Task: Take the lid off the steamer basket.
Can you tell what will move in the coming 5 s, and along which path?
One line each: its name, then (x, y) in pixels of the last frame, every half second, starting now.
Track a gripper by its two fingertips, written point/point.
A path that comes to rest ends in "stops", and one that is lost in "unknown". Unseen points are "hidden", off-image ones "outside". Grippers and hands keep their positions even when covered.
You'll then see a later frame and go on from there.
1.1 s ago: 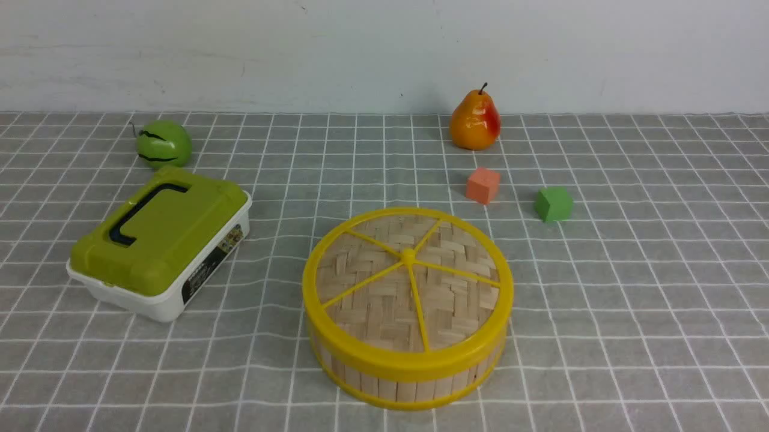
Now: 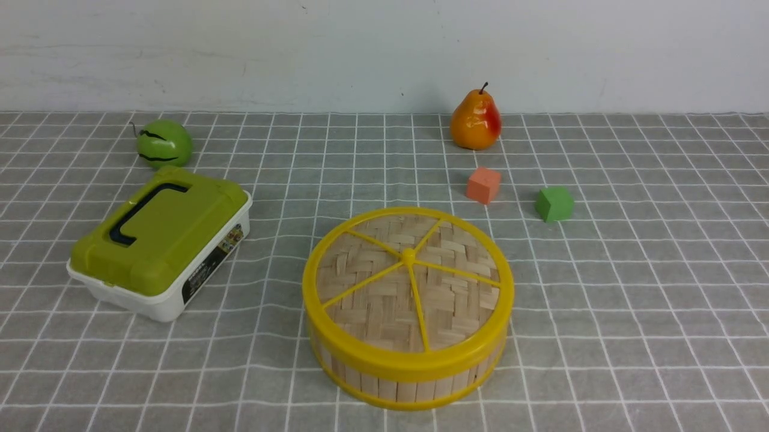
yellow-rimmed woven steamer lid: (408, 290) (408, 290) (408, 290) (408, 290) (408, 290) (408, 290) (408, 290) (408, 290) (408, 290) (489, 297) (575, 304)
robot's right gripper: outside outside outside outside outside (653, 147)/(654, 146) (445, 239)/(452, 230) (390, 266)/(419, 241) (399, 264)/(406, 258) (460, 142)/(468, 137) (667, 250)/(676, 248)

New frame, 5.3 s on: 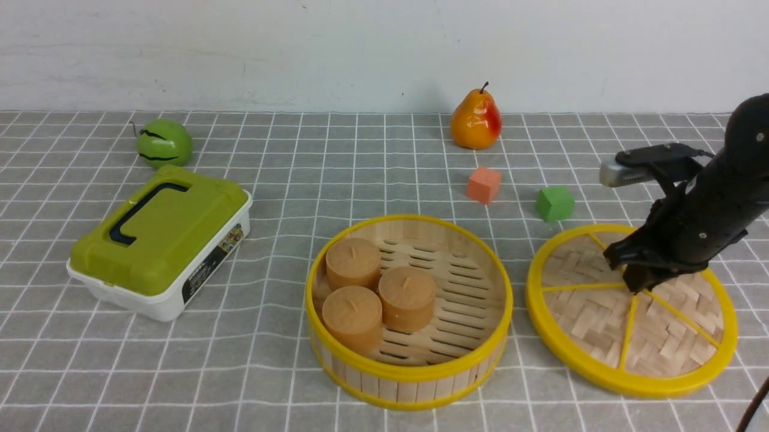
robot's right gripper: (630, 283)/(639, 281) (621, 219)/(663, 215) outside outside (765, 259)/(768, 258) outside outside outside stops

